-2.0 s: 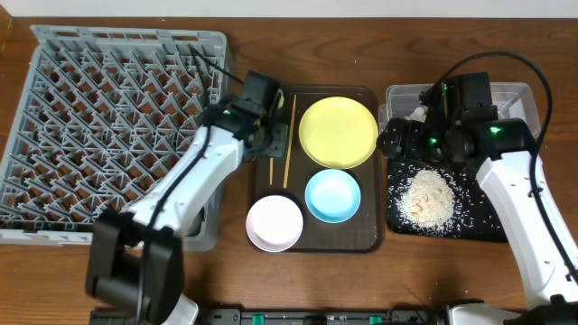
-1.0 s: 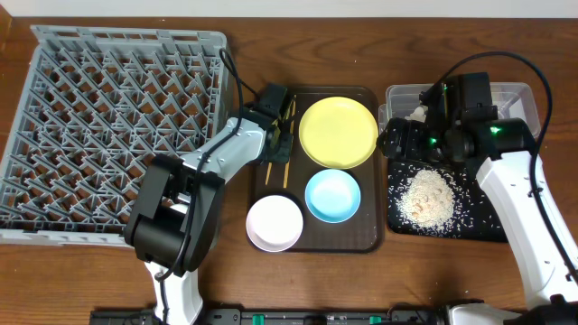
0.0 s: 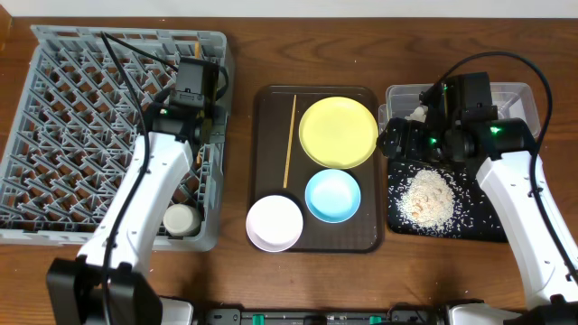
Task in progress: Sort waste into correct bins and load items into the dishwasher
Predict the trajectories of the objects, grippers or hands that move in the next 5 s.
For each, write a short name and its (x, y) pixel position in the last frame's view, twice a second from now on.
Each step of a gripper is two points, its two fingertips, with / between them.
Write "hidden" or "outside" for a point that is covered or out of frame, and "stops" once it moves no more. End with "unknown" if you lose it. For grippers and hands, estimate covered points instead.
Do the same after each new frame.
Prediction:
wooden chopstick: (198, 105) hidden hidden hidden hidden hidden hidden hidden (207, 121) stops
wooden chopstick: (290, 142) (290, 142) (290, 142) (290, 142) (268, 125) (234, 116) (204, 117) (208, 121) stops
left gripper: (196, 130)/(201, 130) (205, 135)/(219, 136) (271, 151)/(286, 156) (286, 159)/(290, 160) (262, 148)/(266, 149) (229, 140)/(233, 140) (212, 138)/(219, 139) (257, 152)/(271, 157) (287, 173)/(300, 181) (296, 183)/(310, 191) (294, 180)/(308, 188)

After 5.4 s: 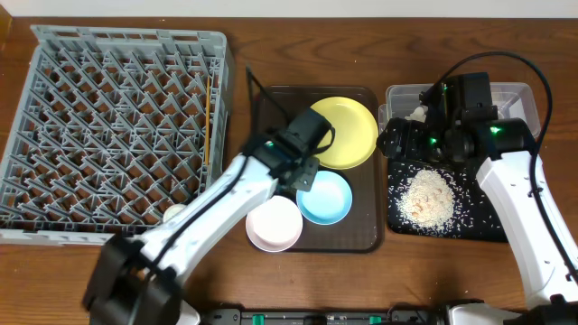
left gripper: (291, 174)/(304, 183) (295, 181)/(306, 188) (298, 188)/(309, 193) (296, 186)/(307, 189) (287, 180)/(302, 184) (243, 152)/(264, 154) (219, 149)/(241, 148) stops
right gripper: (378, 144)/(379, 138) (378, 144)/(379, 138) (378, 144)/(379, 138) (377, 141)/(378, 136) (418, 167)/(417, 137) (440, 190)/(441, 148) (442, 209)/(440, 166) (447, 225)/(445, 182) (440, 209)/(460, 183) (430, 188)/(476, 182) (427, 181)/(481, 181)

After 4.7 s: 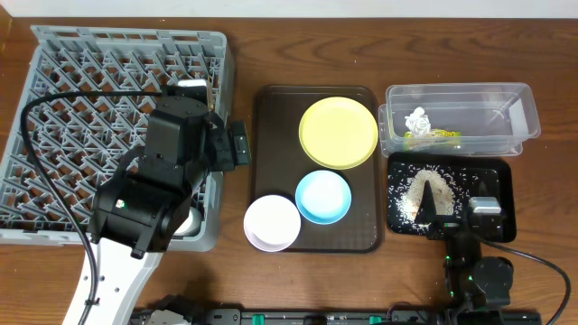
left gripper: (217, 149)/(238, 147) (217, 149)/(238, 147) (222, 138)/(244, 134) (284, 169)/(306, 170) (295, 182)/(309, 187) (293, 179)/(307, 183) (282, 161)/(297, 163) (256, 125)/(266, 119) (207, 87)/(215, 80) (213, 74)/(219, 69) (220, 73)/(223, 65)

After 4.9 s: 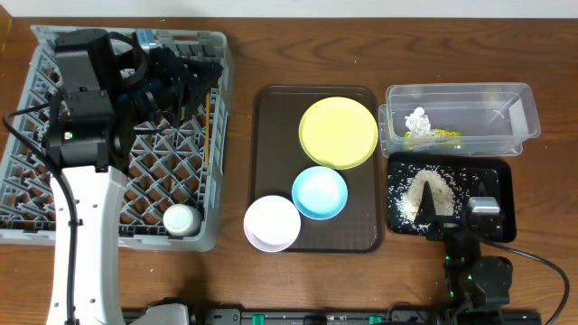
left gripper: (220, 71)/(222, 67) (219, 81)/(224, 60) (220, 74)/(223, 66) (220, 75)/(224, 65) (221, 71)/(223, 67) (221, 71)/(223, 67) (227, 75)/(228, 71) (241, 86)/(242, 82) (255, 96)/(256, 92) (260, 100)/(261, 97) (260, 100)/(261, 97)

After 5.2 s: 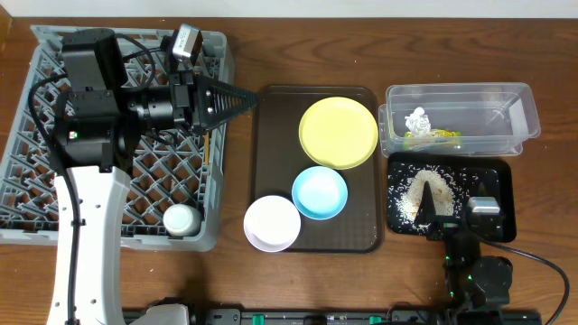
left gripper: (260, 100)/(261, 97) (254, 104)/(254, 100) (247, 108)/(248, 103) (239, 109)/(240, 105) (243, 108)/(244, 102) (250, 99)/(250, 93) (254, 90)/(254, 84) stops

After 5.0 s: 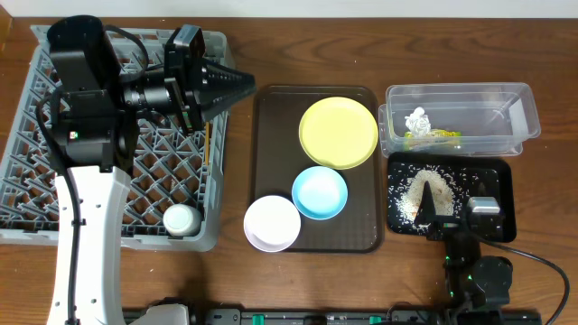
light blue bowl: (320, 192) (320, 192) (320, 192) (320, 192) (320, 192) (320, 192) (323, 193) (328, 193) (331, 199) (319, 183) (312, 174)
left gripper: (255, 87)/(255, 79) (253, 86)/(254, 72) (251, 85)/(253, 64) (252, 91)/(256, 67) (268, 126)/(277, 115) (284, 162)/(297, 163) (294, 178)/(307, 181) (300, 181)/(311, 179) (304, 190)/(312, 187) (296, 182)/(304, 179) (291, 178)/(299, 174)

